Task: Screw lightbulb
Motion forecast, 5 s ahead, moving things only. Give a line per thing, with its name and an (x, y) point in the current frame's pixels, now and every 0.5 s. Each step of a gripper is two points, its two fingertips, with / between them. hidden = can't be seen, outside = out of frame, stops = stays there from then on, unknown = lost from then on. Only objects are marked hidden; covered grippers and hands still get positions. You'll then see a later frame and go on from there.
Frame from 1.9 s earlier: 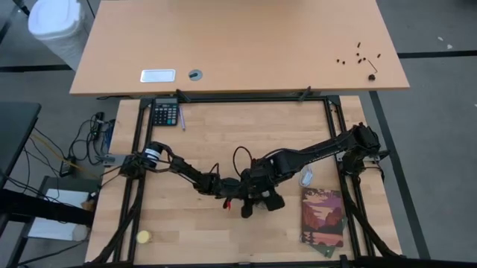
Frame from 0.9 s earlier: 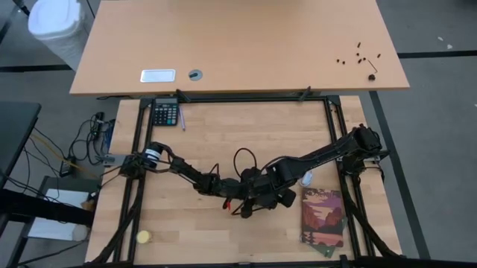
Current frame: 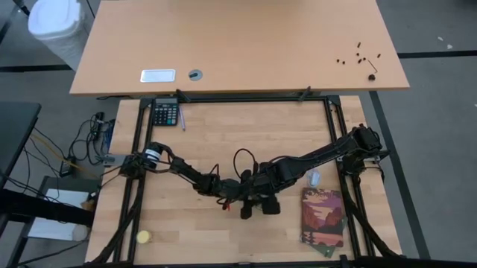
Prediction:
robot's left gripper: (266, 191)/(266, 200) (266, 190)/(266, 199) (265, 190)/(266, 200) (265, 190)/(265, 202) (253, 188)/(253, 201) (235, 181)/(236, 193) (228, 176)/(228, 187) (225, 174)/(225, 182) (217, 179)/(217, 181) (205, 178)/(204, 178) (198, 184)/(198, 184)
robot's right gripper: (263, 201)/(262, 188) (264, 202)/(260, 187) (270, 200)/(260, 184) (277, 199)/(269, 183) (280, 189)/(275, 171) (286, 190)/(282, 173) (288, 194)/(284, 178) (292, 198)/(287, 182) (296, 200)/(289, 184) (299, 204)/(291, 189) (297, 201)/(290, 186)

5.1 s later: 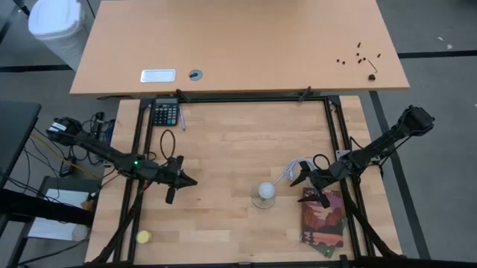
robot's left gripper: (197, 184)/(197, 184) (194, 185)/(194, 185) (195, 184)/(195, 185) (189, 181)/(189, 182) (188, 179)/(188, 179) (189, 166)/(189, 167) (189, 165)/(189, 165) (187, 161)/(187, 162) (185, 157)/(185, 157) (194, 166)/(194, 167) (211, 178)/(211, 178)
robot's right gripper: (297, 201)/(290, 186) (299, 200)/(291, 185) (304, 198)/(296, 183) (311, 189)/(302, 174) (309, 186)/(300, 171) (299, 164)/(296, 150) (298, 160)/(296, 146) (298, 159)/(296, 146) (305, 151)/(301, 138) (298, 167)/(294, 151) (277, 173)/(275, 157)

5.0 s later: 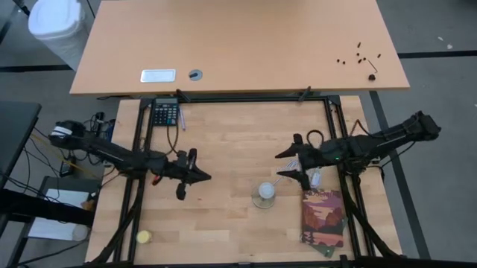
robot's left gripper: (211, 178)/(211, 178) (229, 183)/(229, 186) (247, 189)/(248, 199) (258, 191)/(259, 201) (262, 188)/(263, 201) (263, 192)/(264, 204) (267, 188)/(269, 201) (269, 186)/(270, 197) (269, 183)/(270, 192) stops
robot's right gripper: (277, 173)/(275, 157) (275, 178)/(274, 162) (276, 187)/(275, 172) (274, 188)/(273, 173) (274, 188)/(273, 173) (273, 187)/(273, 172) (272, 186)/(272, 171) (272, 189)/(272, 174) (276, 189)/(278, 176) (276, 185)/(282, 172) (267, 187)/(275, 176)

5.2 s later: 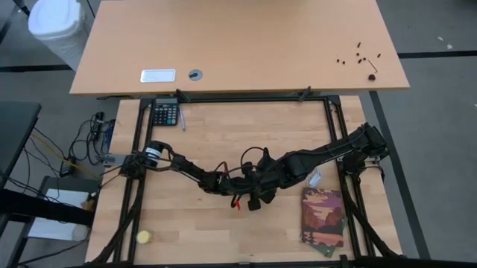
robot's right gripper: (266, 186)/(275, 175) (266, 182)/(275, 172) (264, 184)/(272, 173) (264, 190)/(272, 176) (263, 190)/(274, 176) (262, 189)/(273, 175) (264, 186)/(271, 175) (265, 188)/(270, 175) (268, 190)/(266, 176) (274, 186)/(263, 178) (274, 189)/(265, 174)

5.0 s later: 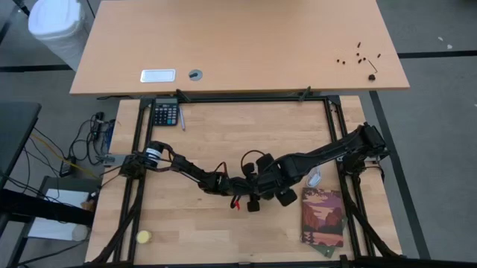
white light bulb: hidden hidden hidden hidden (270, 180) (269, 181) (269, 181) (269, 184) (271, 189) (271, 192) (270, 194)
round lamp socket base: hidden hidden hidden hidden (267, 188) (267, 189) (266, 190) (267, 192) (268, 197) (269, 200) (269, 203)
robot's left gripper: (268, 182)/(270, 191) (268, 183)/(270, 192) (268, 183)/(270, 192) (267, 180)/(270, 189) (267, 180)/(270, 189) (267, 180)/(270, 189) (268, 180)/(270, 189) (270, 182)/(271, 191) (271, 185)/(272, 194) (272, 200)/(270, 210) (272, 200)/(270, 210)
robot's right gripper: (274, 189)/(265, 174) (279, 194)/(276, 174) (283, 186)/(286, 166) (278, 193)/(286, 177) (271, 192)/(281, 175) (269, 188)/(278, 172) (263, 186)/(270, 169) (259, 187)/(263, 171) (259, 189)/(261, 176) (261, 209)/(257, 195) (259, 205)/(255, 188)

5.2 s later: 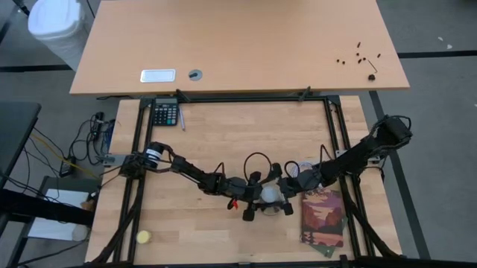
white light bulb: (269, 194) (271, 179) (270, 177) (269, 174) (270, 175) (269, 179) (269, 189) (271, 197) (270, 197) (268, 188) (268, 181)
round lamp socket base: (269, 204) (269, 188) (268, 186) (268, 184) (268, 184) (268, 189) (268, 199) (270, 208) (269, 206) (268, 198) (267, 190)
robot's left gripper: (272, 198)/(271, 208) (270, 179)/(272, 188) (268, 173)/(271, 182) (268, 175)/(272, 184) (269, 175)/(272, 184) (270, 178)/(272, 187) (273, 192)/(272, 202) (273, 202)/(271, 212) (272, 202)/(270, 212) (272, 190)/(272, 200) (268, 178)/(271, 187)
robot's right gripper: (261, 203)/(257, 184) (268, 188)/(271, 168) (260, 181)/(268, 164) (258, 176)/(265, 161) (259, 176)/(263, 165) (258, 179)/(263, 167) (259, 198)/(259, 185) (266, 210)/(259, 198) (267, 210)/(258, 196) (265, 197)/(263, 180) (260, 187)/(265, 171)

